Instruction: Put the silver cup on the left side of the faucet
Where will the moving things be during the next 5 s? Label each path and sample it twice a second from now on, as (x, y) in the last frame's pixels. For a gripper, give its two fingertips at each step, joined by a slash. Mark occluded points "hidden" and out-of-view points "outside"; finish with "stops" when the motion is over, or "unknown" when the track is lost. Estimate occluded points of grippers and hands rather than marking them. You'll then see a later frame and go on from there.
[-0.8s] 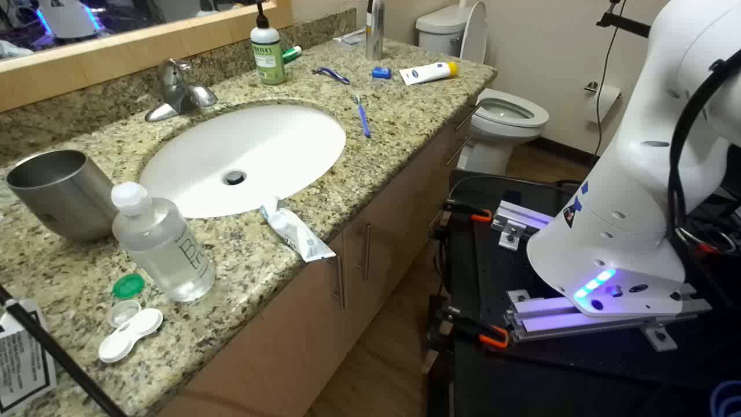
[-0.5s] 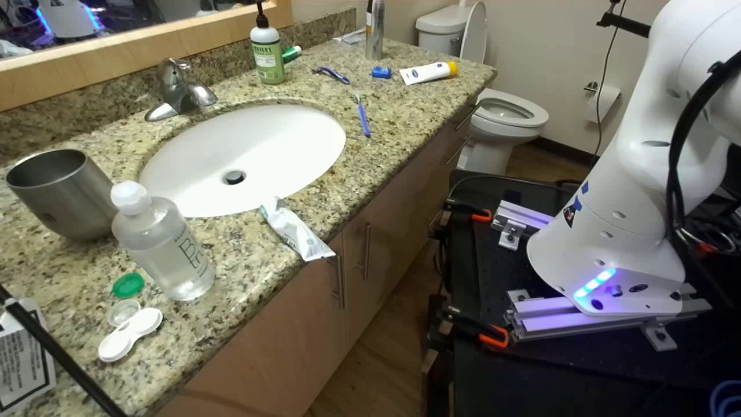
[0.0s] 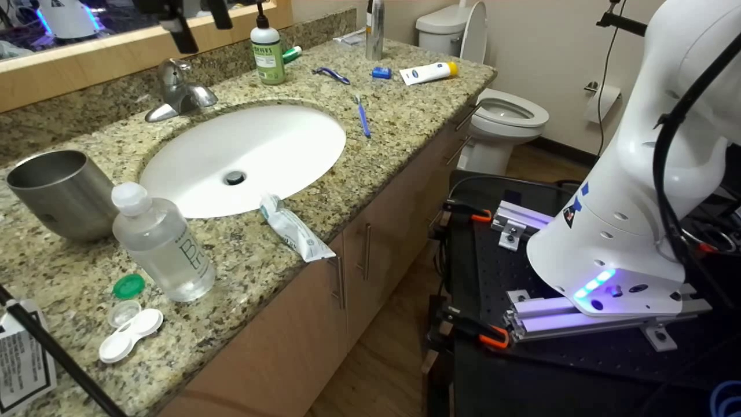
silver metal cup: (66, 195) (66, 195) (66, 195) (66, 194) (66, 194) (66, 193) (66, 193) (66, 193) (67, 192) (64, 181) (31, 142)
gripper: (222, 28)/(192, 51) (193, 79)/(171, 108) (121, 107)/(79, 141) (82, 144)/(22, 186) (66, 134)/outside (77, 123)/(5, 159) (91, 124)/(23, 159) (139, 137)/(83, 169) (121, 153)/(92, 170) (96, 159)/(92, 161) (57, 108)/(52, 110)

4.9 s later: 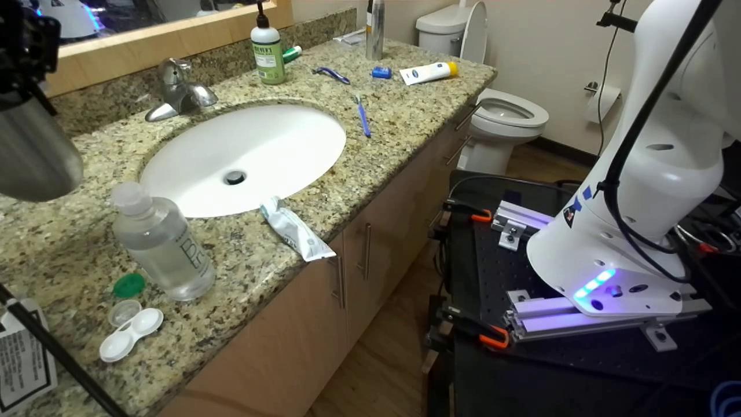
silver metal cup: (28, 147) (53, 112) (65, 93) (70, 83) (80, 82) (96, 89) (112, 96) (124, 106) (120, 105) (120, 105) (126, 103)
gripper: (47, 115)/(42, 117) (87, 67)/(82, 69) (94, 68)/(90, 70) (112, 50)/(108, 51) (101, 68)/(97, 68) (126, 84)/(122, 85) (138, 81)/(134, 82) (148, 91)/(145, 92) (144, 88)/(139, 90) (131, 84)/(99, 91) (71, 4)/outside

